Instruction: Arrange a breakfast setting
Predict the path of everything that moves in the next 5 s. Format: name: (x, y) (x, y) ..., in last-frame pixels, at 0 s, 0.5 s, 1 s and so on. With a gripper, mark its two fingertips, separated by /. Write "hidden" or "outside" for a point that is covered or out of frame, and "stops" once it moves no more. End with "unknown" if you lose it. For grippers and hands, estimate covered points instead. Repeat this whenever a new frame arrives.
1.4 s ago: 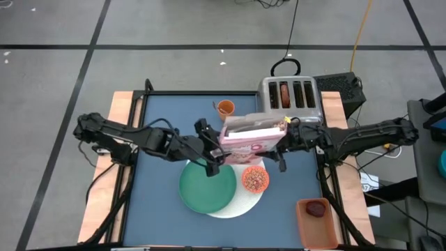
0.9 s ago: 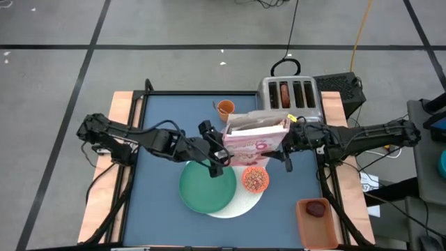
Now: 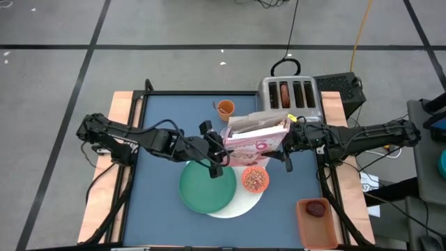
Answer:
pink cereal box: (254, 139) (255, 139) (255, 139) (255, 139) (255, 139) (255, 139) (255, 139) (255, 139) (254, 139) (247, 130) (233, 133)
robot's left gripper: (231, 141)/(233, 149) (231, 142)/(233, 149) (231, 142)/(233, 149) (232, 144)/(233, 147) (232, 144)/(232, 146) (232, 144)/(232, 146) (231, 143)/(232, 145) (231, 139)/(232, 141) (231, 138)/(231, 140) (226, 130)/(227, 133) (223, 130)/(223, 131)
robot's right gripper: (261, 153)/(260, 145) (261, 154)/(260, 145) (261, 154)/(260, 144) (261, 154)/(260, 144) (261, 154)/(260, 144) (261, 155)/(259, 142) (264, 155)/(262, 141) (268, 154)/(265, 139) stops

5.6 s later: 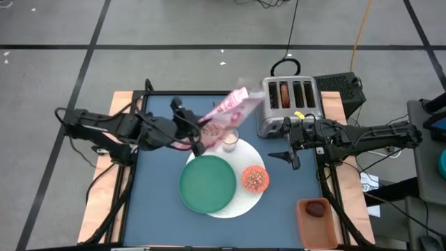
pink cereal box: (220, 119) (199, 108) (191, 100) (187, 91) (184, 87) (183, 85) (181, 84) (180, 83) (179, 84) (176, 87) (173, 92)
robot's left gripper: (212, 117)/(212, 117) (191, 106)/(192, 106) (181, 105)/(182, 105) (175, 95)/(175, 95) (173, 92)/(173, 92) (169, 86)/(169, 86) (172, 91)/(172, 91) (172, 93)/(172, 93) (172, 93)/(172, 93) (168, 99)/(169, 99) (170, 110)/(170, 111)

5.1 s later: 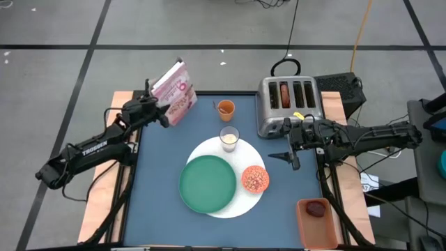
robot's left gripper: (169, 110)/(169, 110) (168, 109)/(169, 110) (164, 112)/(168, 115) (161, 115)/(166, 119) (161, 115)/(166, 119) (161, 124)/(165, 126) (166, 131)/(169, 133) (171, 135)/(173, 138) (178, 139)/(179, 145) (184, 139)/(185, 146) (186, 140)/(187, 146)
robot's right gripper: (268, 155)/(265, 139) (268, 155)/(265, 139) (268, 155)/(265, 139) (268, 155)/(265, 139) (268, 155)/(265, 139) (268, 155)/(265, 140) (268, 155)/(265, 140) (268, 155)/(265, 140) (269, 148)/(268, 132) (282, 105)/(291, 93) (277, 90)/(289, 80)

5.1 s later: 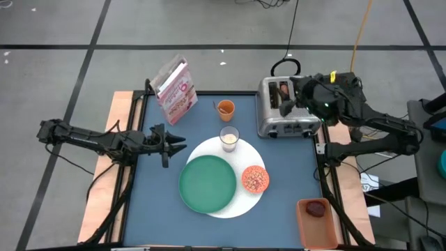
brown bagel: (285, 96) (285, 96) (285, 96) (285, 96) (285, 96) (285, 96) (285, 96) (285, 96) (286, 96) (287, 93) (289, 86)
robot's right gripper: (277, 86)/(290, 77) (278, 75)/(292, 68) (277, 88)/(289, 80) (277, 94)/(288, 88) (280, 93)/(288, 90) (281, 94)/(286, 91) (282, 93)/(286, 91) (282, 93)/(286, 91) (283, 92)/(286, 90) (284, 88)/(288, 87) (289, 84)/(293, 82)

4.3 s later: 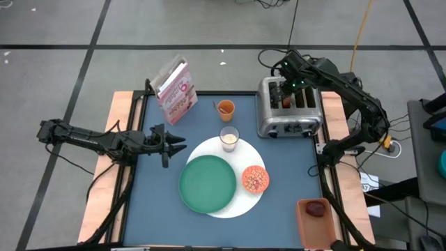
brown bagel: (286, 96) (288, 89) (291, 82) (275, 86) (261, 96) (242, 120) (222, 155) (213, 182) (209, 176) (205, 175) (201, 175)
robot's right gripper: (284, 91)/(287, 89) (287, 85)/(290, 83) (291, 80)/(295, 78) (278, 84)/(280, 82) (267, 94)/(268, 92) (246, 116)/(246, 113) (227, 155)/(227, 151) (218, 181)/(216, 178) (213, 177)/(212, 173) (207, 174)/(206, 170) (203, 177)/(201, 173)

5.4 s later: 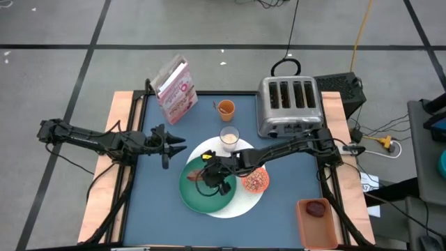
robot's right gripper: (203, 178)/(201, 175) (201, 178)/(200, 174) (201, 178)/(199, 174) (202, 180)/(199, 172) (203, 183)/(199, 172) (221, 178)/(218, 166) (226, 173)/(228, 160) (230, 175)/(230, 161) (243, 188)/(241, 173) (275, 194)/(274, 176) (294, 202)/(297, 184)

